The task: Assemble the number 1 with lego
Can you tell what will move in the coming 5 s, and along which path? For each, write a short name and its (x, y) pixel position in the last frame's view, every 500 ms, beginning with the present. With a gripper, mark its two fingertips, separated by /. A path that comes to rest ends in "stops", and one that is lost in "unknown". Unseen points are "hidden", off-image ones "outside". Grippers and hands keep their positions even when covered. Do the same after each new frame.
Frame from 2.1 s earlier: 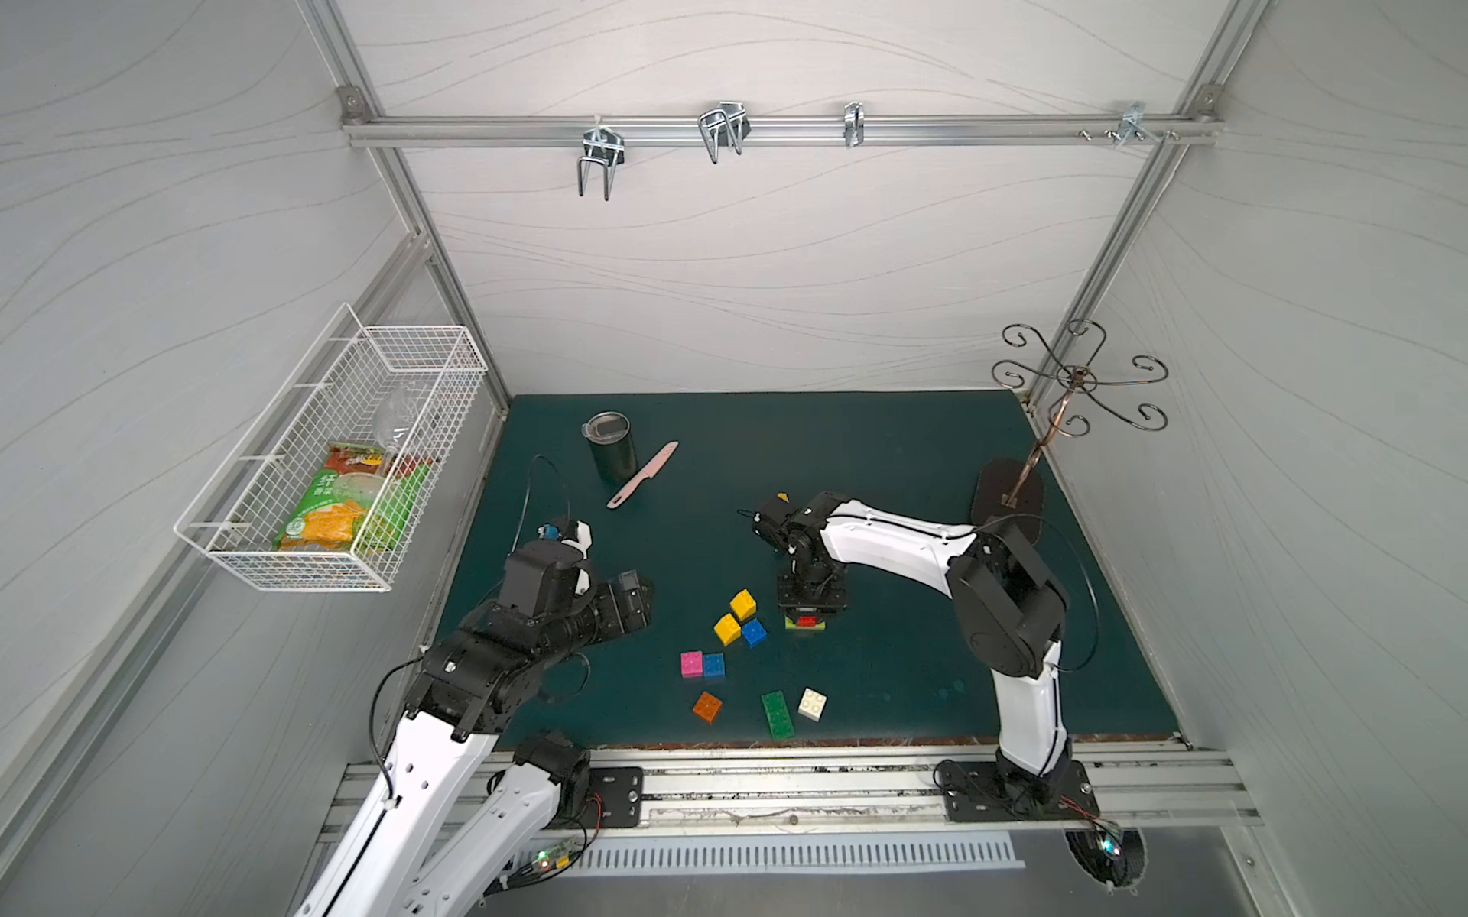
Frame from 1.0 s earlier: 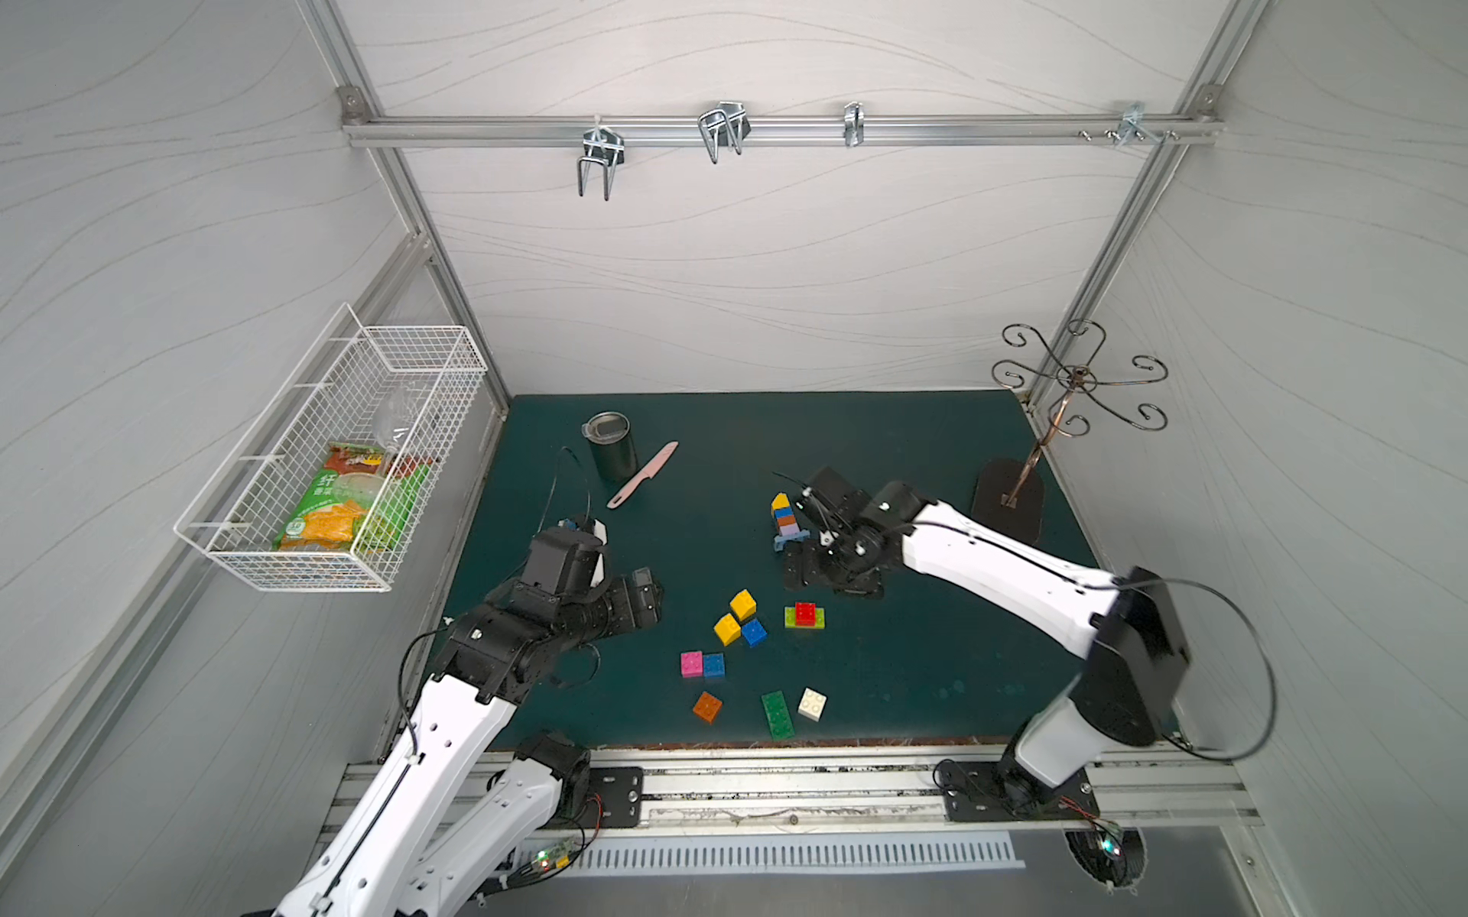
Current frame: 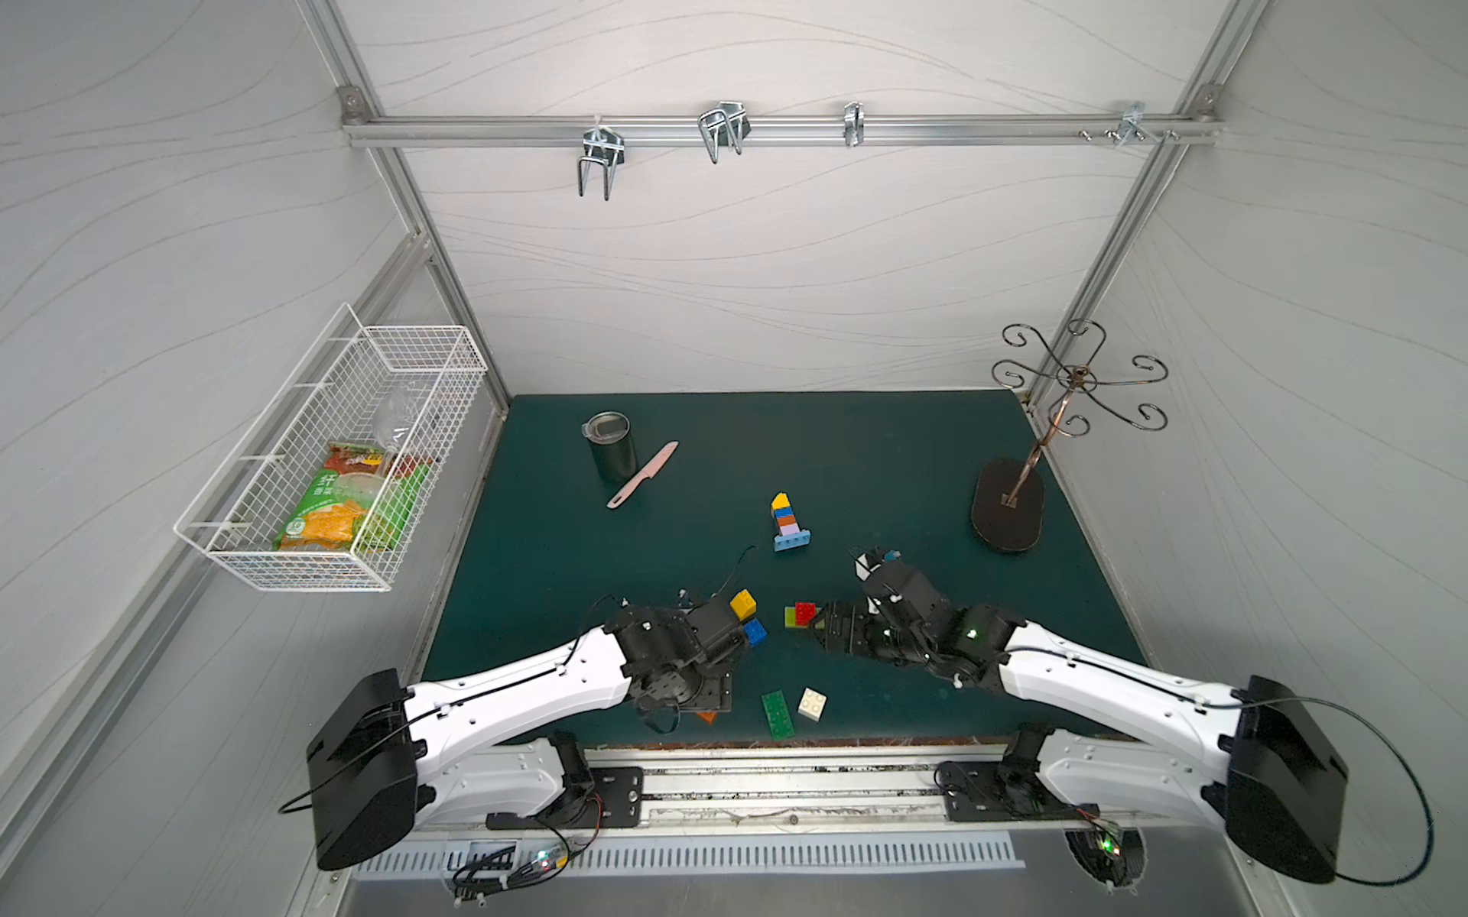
left gripper: (693, 711)/(727, 706) (693, 713)/(727, 712) (695, 713)/(724, 713) (697, 712)/(720, 712) (701, 700)/(724, 700) (746, 664)/(769, 664) (768, 663)/(791, 663) (773, 664)/(796, 664) stops
right gripper: (817, 640)/(821, 612) (828, 635)/(834, 612) (830, 635)/(837, 612) (829, 635)/(836, 612) (830, 635)/(837, 612) (849, 633)/(857, 612) stops

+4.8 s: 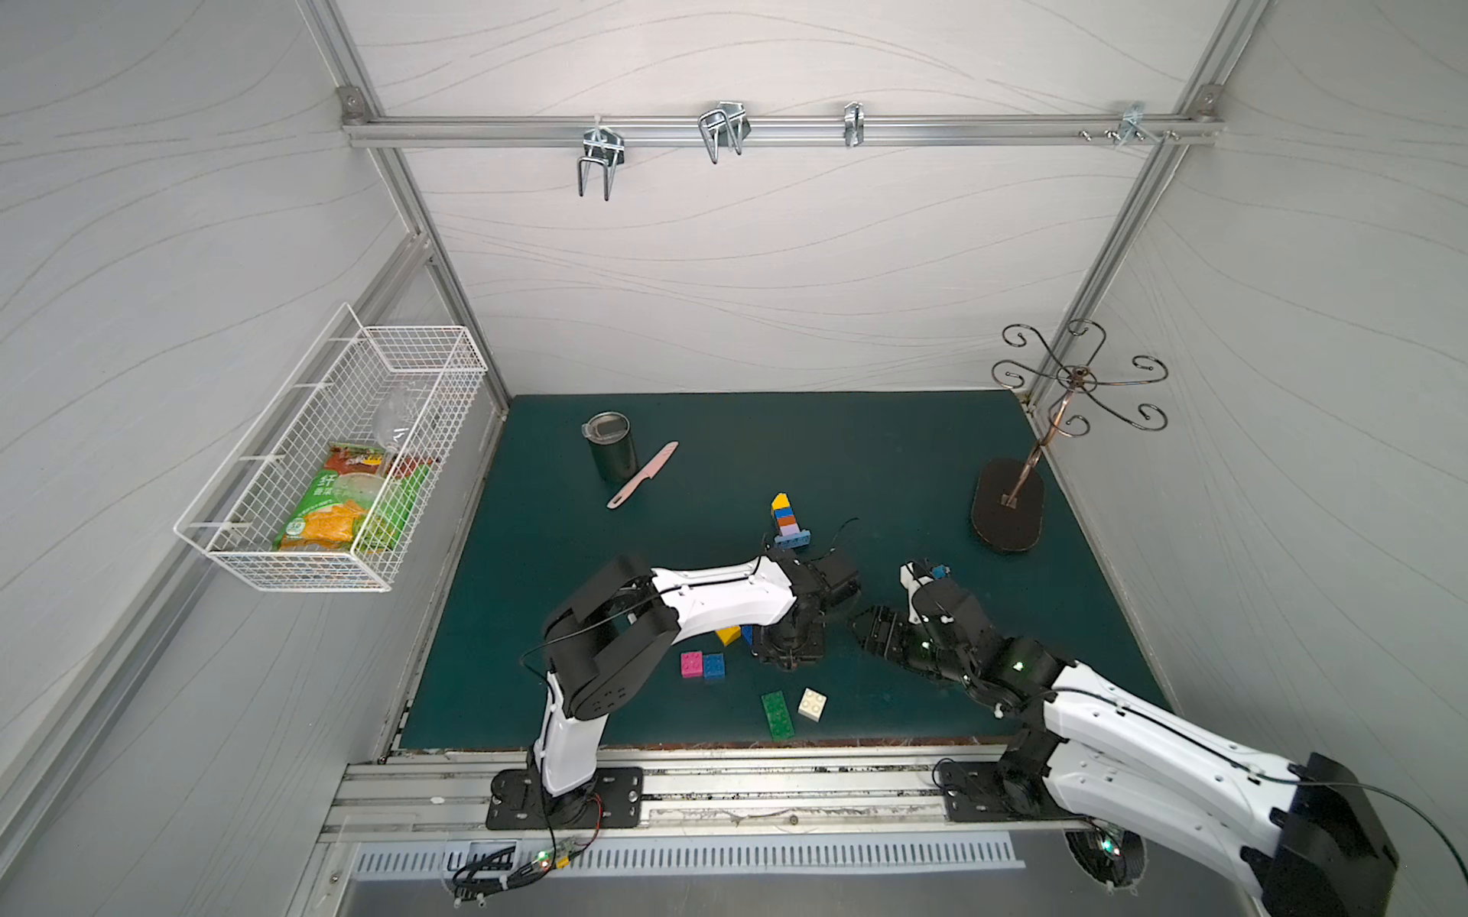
left gripper: (773, 663)/(796, 663) (782, 637)/(805, 637) (789, 616)/(812, 616) (791, 615)/(814, 615) (793, 613)/(816, 613) (793, 613)/(816, 613) (792, 616)/(815, 616) (791, 617)/(814, 617) (790, 611)/(815, 611) (787, 605)/(817, 605) (785, 599)/(819, 599)

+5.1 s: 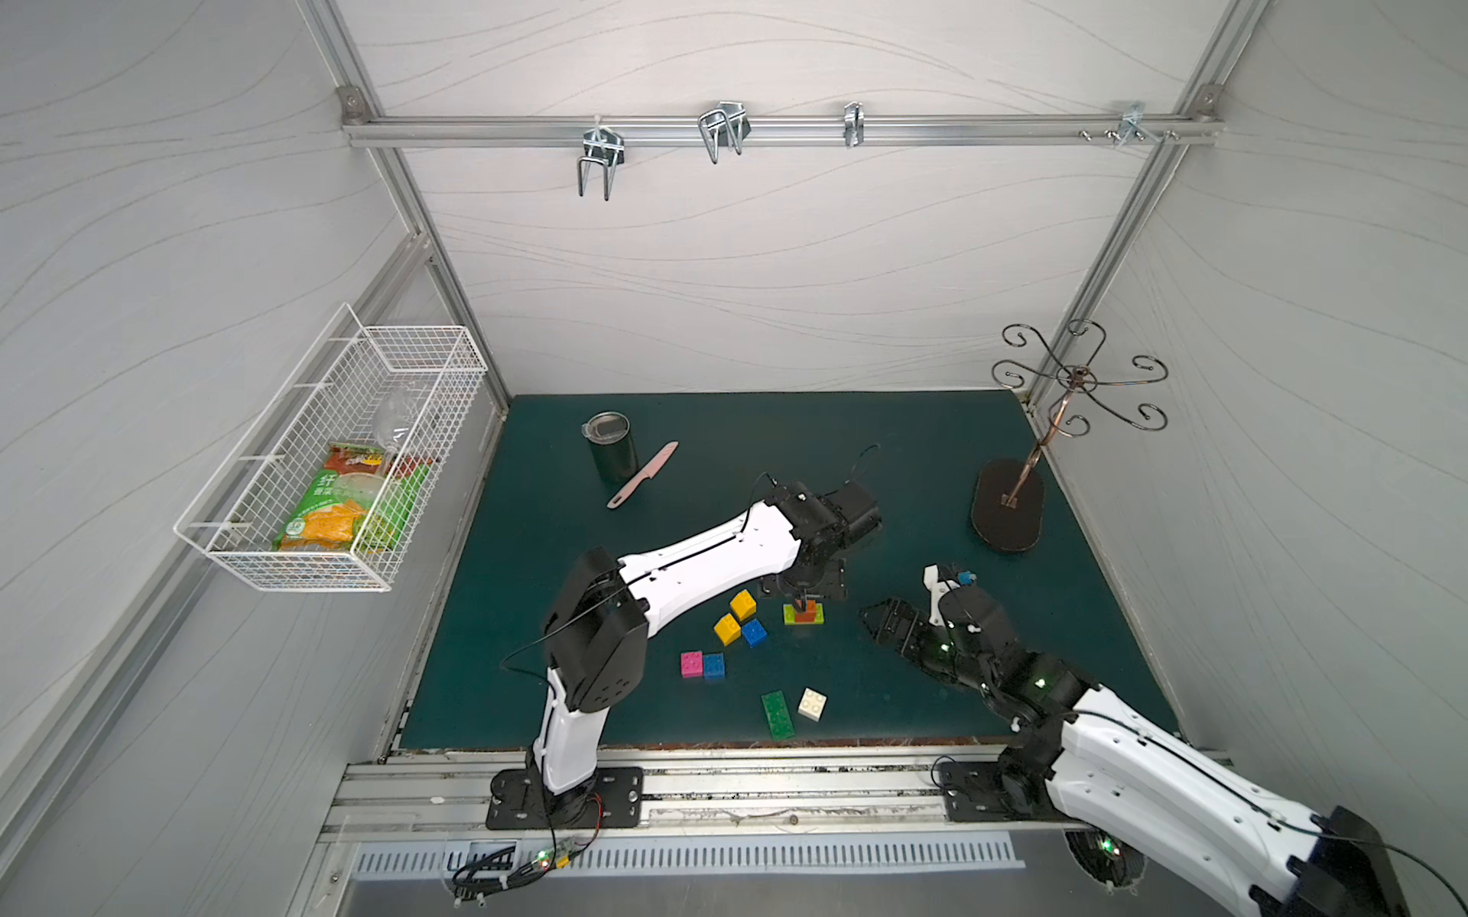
left gripper: (784, 598)/(819, 598) (778, 713)/(813, 718) (792, 723)/(829, 725) (797, 715)/(829, 718) (801, 707)/(825, 711) (801, 692)/(823, 696) (799, 674)/(822, 678) stops
right gripper: (862, 626)/(872, 605) (890, 635)/(901, 614) (897, 641)/(911, 620) (896, 637)/(910, 617) (895, 636)/(908, 616) (891, 633)/(904, 613) stops

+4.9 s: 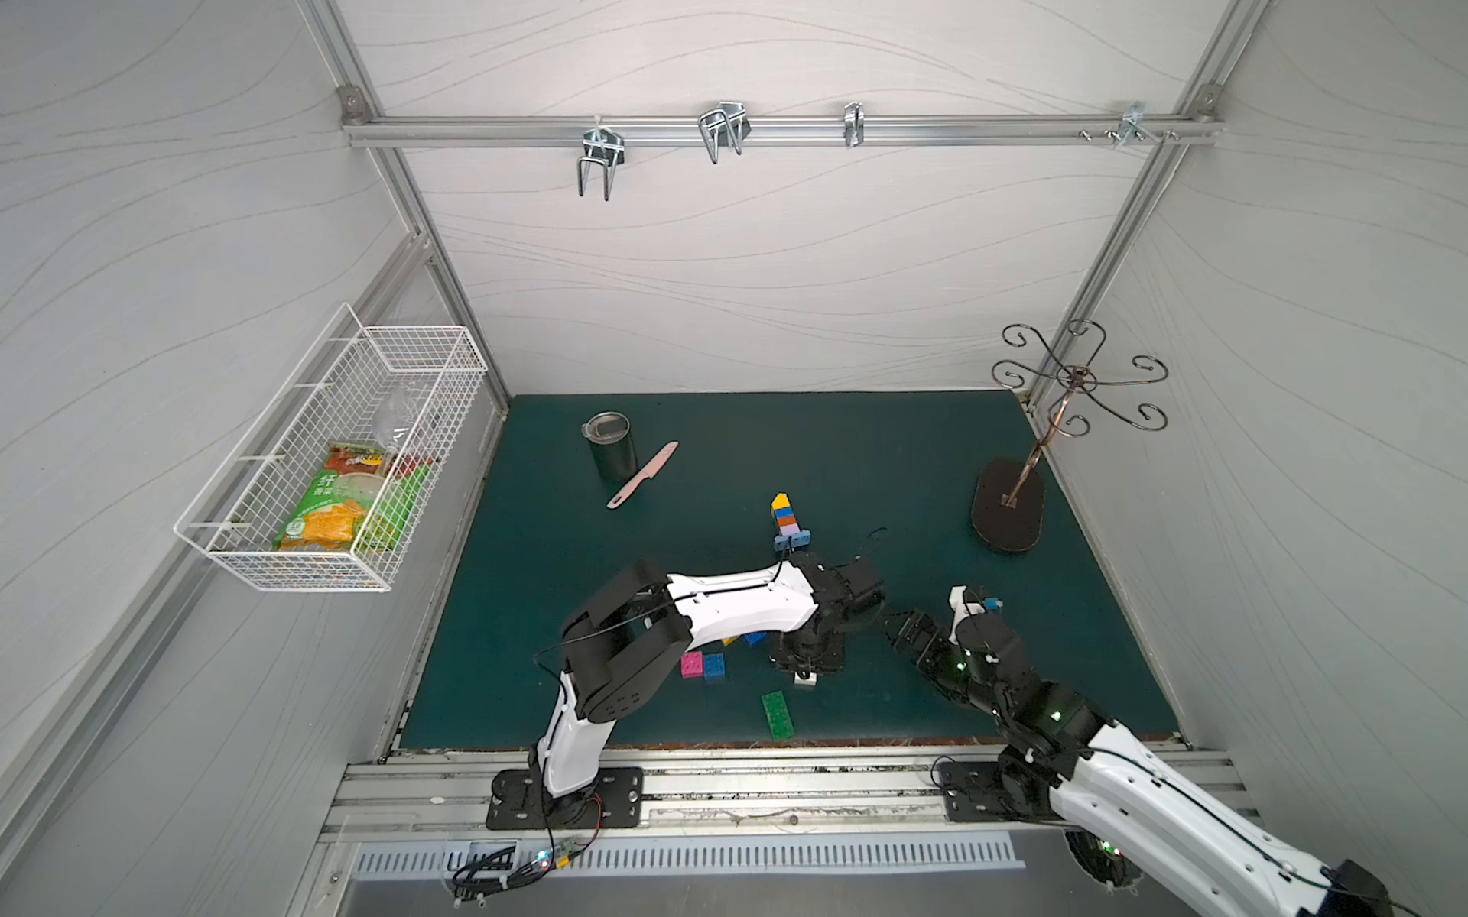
white lego brick: (805, 676) (805, 676) (805, 676) (805, 676) (802, 676) (797, 640) (802, 601) stops
left gripper: (794, 674)/(817, 676) (794, 674)/(817, 676) (794, 674)/(817, 676) (794, 674)/(817, 676) (791, 674)/(815, 676) (786, 637)/(811, 640) (791, 598)/(814, 598) stops

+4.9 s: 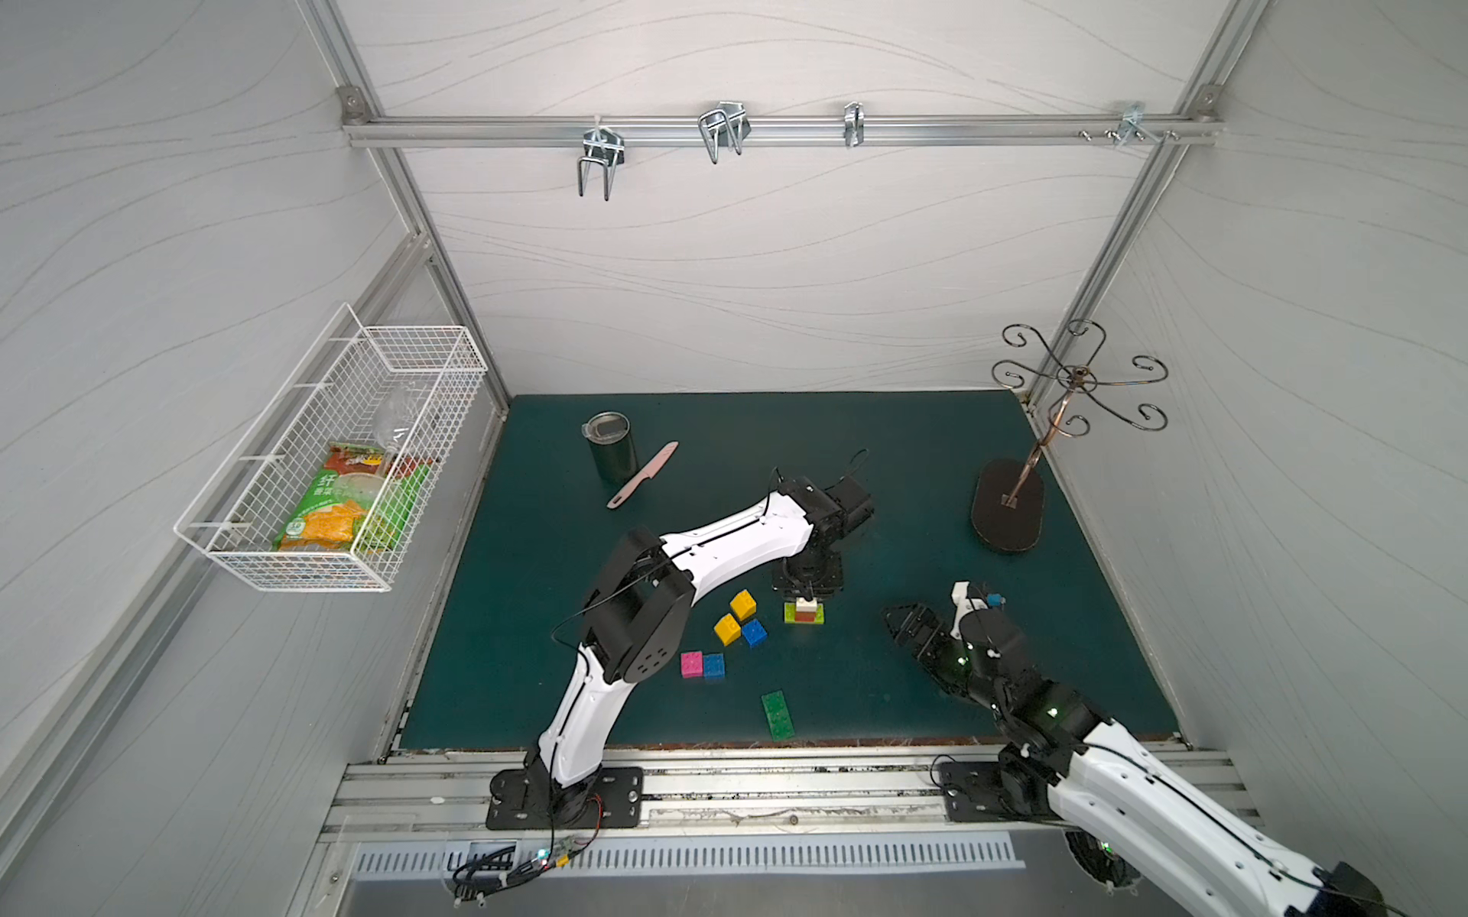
left gripper: (794, 598)/(817, 598) (794, 600)/(817, 600) (794, 599)/(823, 599) (790, 588)/(826, 588) (753, 583)/(789, 586) (733, 586)/(766, 591) (729, 595)/(763, 597) (732, 601)/(762, 602) (742, 603)/(768, 604) stops

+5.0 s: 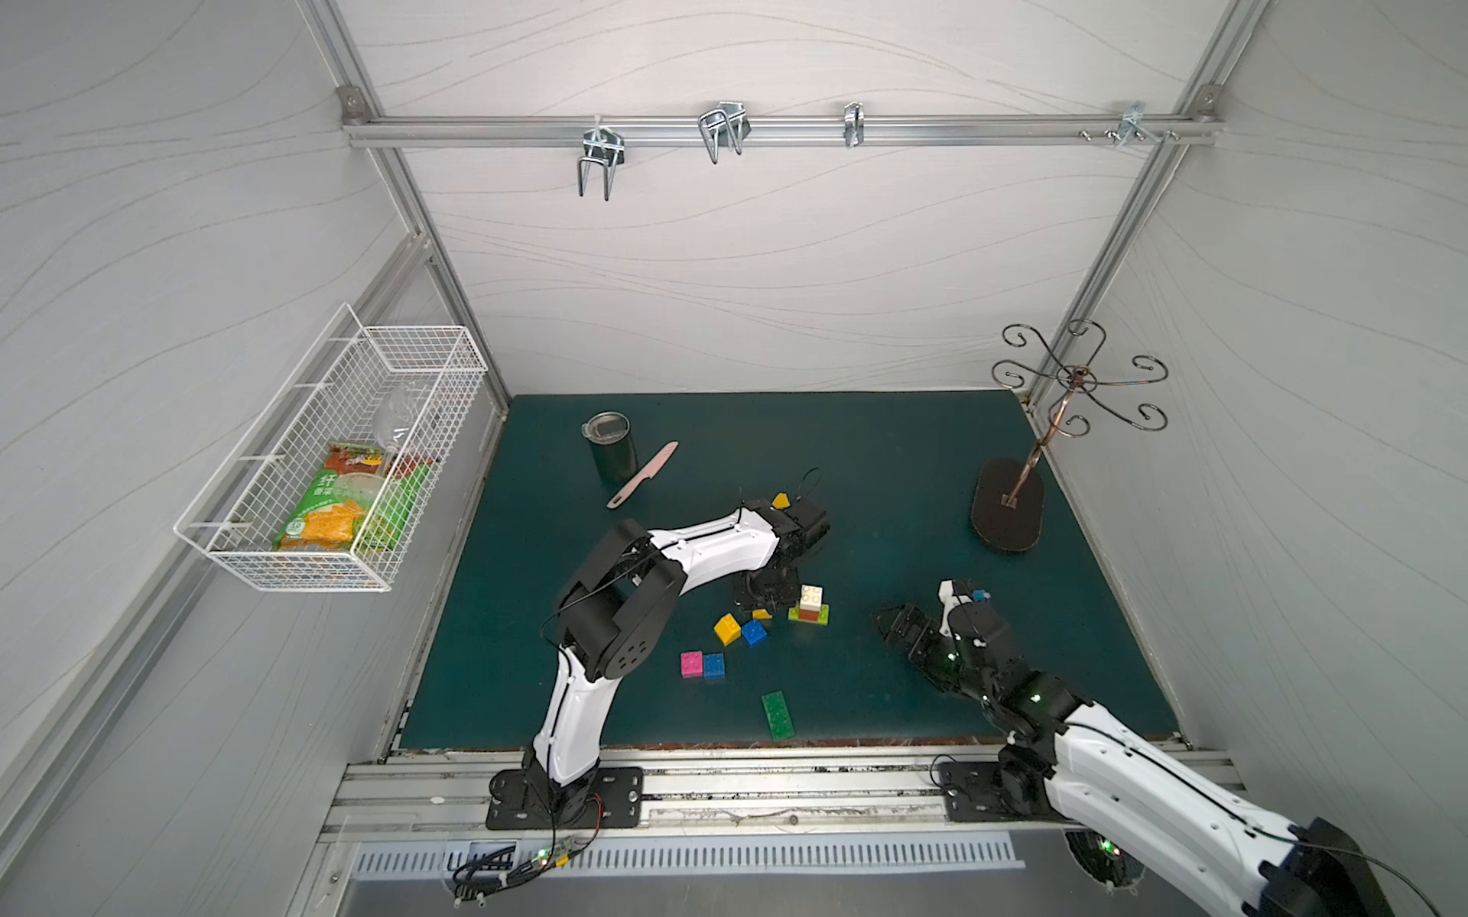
yellow lego brick: (762, 610) (762, 610) (748, 594) (801, 575) hidden hidden hidden hidden (810, 591) stops
left gripper: (750, 608)/(773, 608) (750, 610)/(773, 610) (736, 589)/(762, 591) (789, 573)/(812, 575) (793, 583)/(816, 584) stops

